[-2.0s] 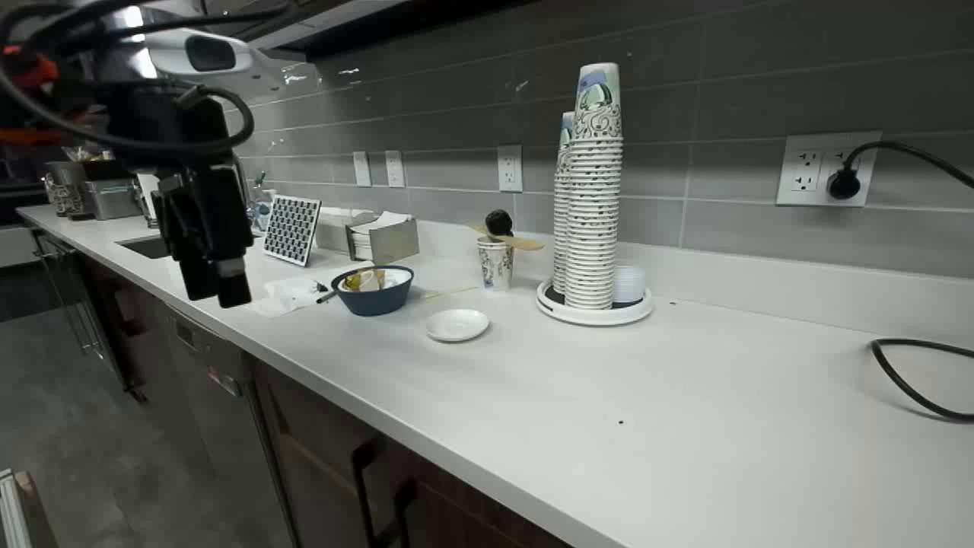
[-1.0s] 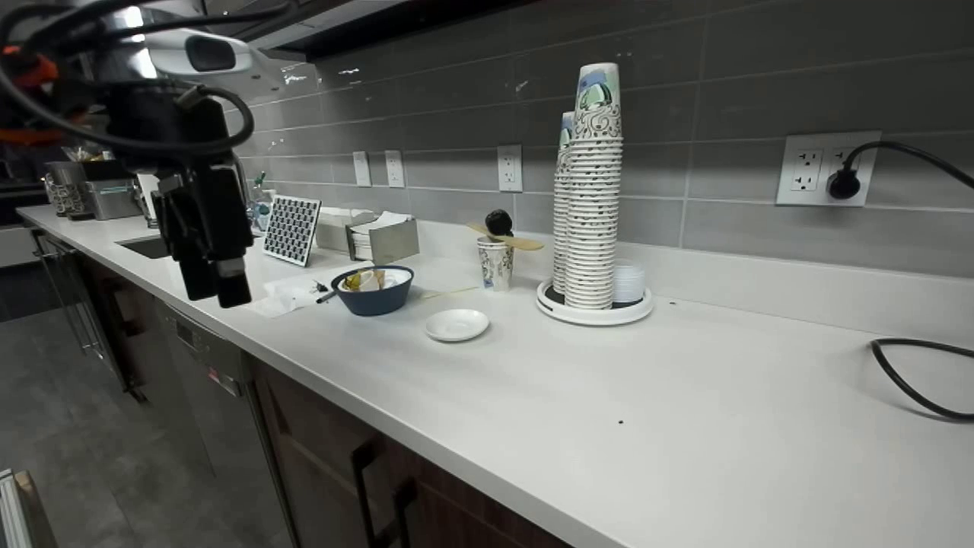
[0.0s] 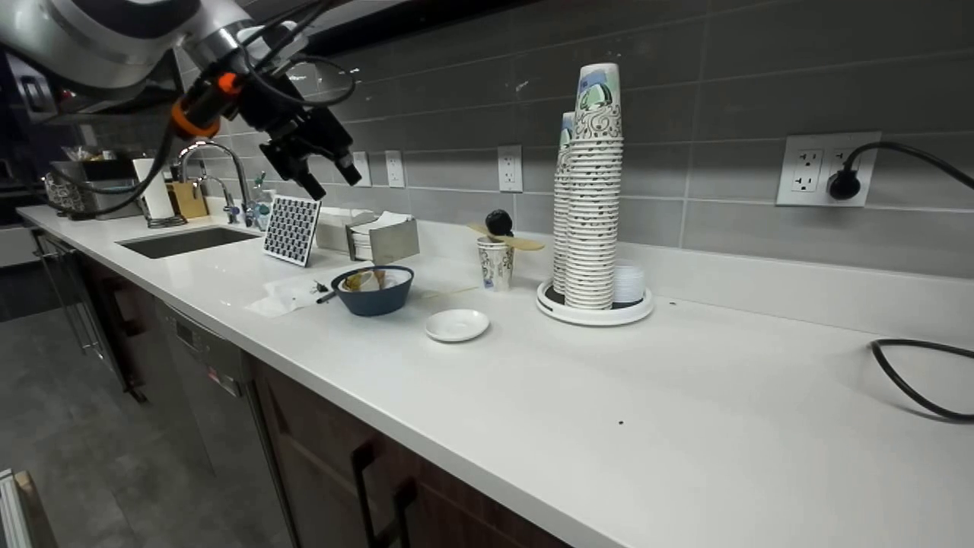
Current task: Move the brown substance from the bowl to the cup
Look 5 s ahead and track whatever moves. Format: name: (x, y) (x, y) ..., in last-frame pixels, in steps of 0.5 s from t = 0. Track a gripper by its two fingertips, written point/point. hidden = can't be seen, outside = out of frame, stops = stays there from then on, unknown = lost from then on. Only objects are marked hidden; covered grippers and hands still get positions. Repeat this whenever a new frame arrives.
small white cup: (368, 289) (368, 289) (368, 289) (368, 289) (370, 286) (380, 263) (390, 241) (381, 238) (376, 236) (364, 233) (367, 228)
yellow packet: (353, 282) (353, 282) (353, 282) (353, 282) (354, 279) (365, 257) (375, 236) (365, 232) (362, 231) (350, 227) (341, 268)
gripper: (356, 182)/(323, 197) (375, 207)/(338, 217) (395, 235)/(362, 247) (391, 257)/(366, 266) (389, 268)/(366, 276) (378, 281)/(375, 283) (400, 239)/(397, 241) (390, 223)/(387, 225) (391, 218)/(388, 220) (374, 226)/(371, 229) (379, 216)/(376, 219)

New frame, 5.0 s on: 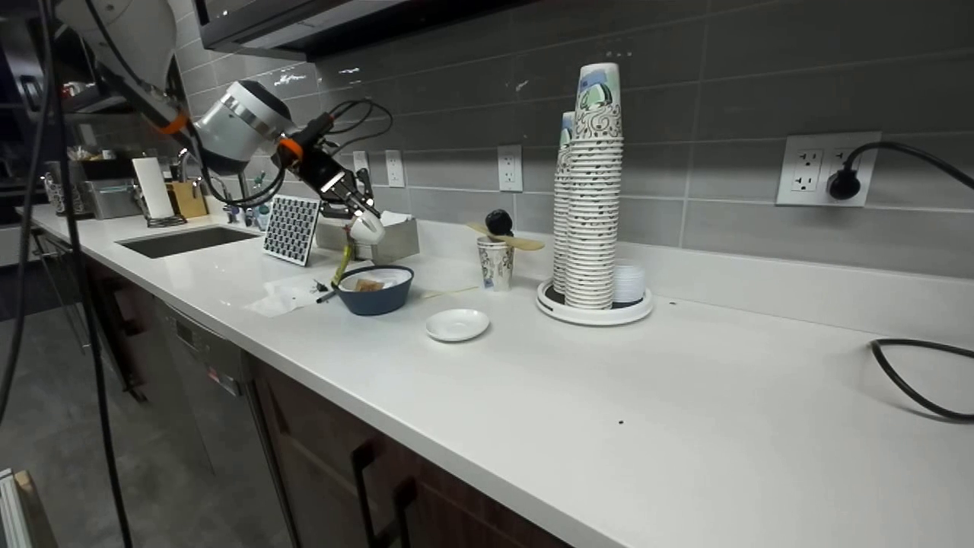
small white cup: (367, 228) (384, 221) (397, 218) (413, 247) (429, 276) (441, 300) (443, 302) (445, 309) (445, 313) (452, 316) (455, 318)
yellow packet: (341, 268) (376, 286) stops
red packet: hidden hidden (379, 215) (397, 240) (416, 265) (431, 284) (432, 285) (433, 291) (435, 297) (442, 301) (446, 301)
gripper: (379, 216)/(376, 219) (394, 209)/(391, 211) (412, 208)/(408, 210) (412, 240)/(408, 242) (433, 278)/(429, 279) (462, 296)/(458, 296) (460, 297)/(456, 297) (464, 303)/(459, 303) (463, 310)/(458, 310) (472, 311)/(468, 311) (480, 310)/(460, 311)

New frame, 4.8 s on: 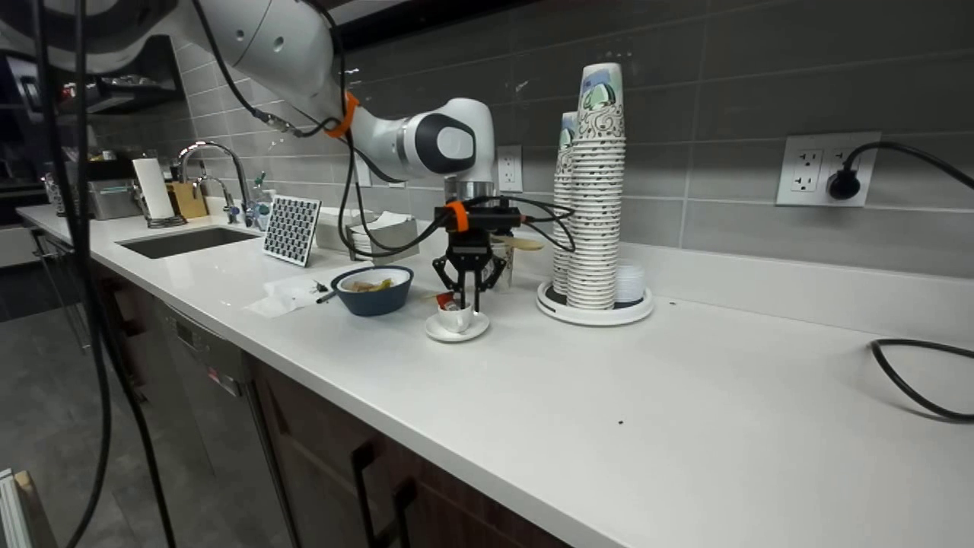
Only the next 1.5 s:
gripper: (476, 312)/(465, 312) (491, 293)/(454, 294) (428, 263)/(377, 258) (341, 263)/(302, 252)

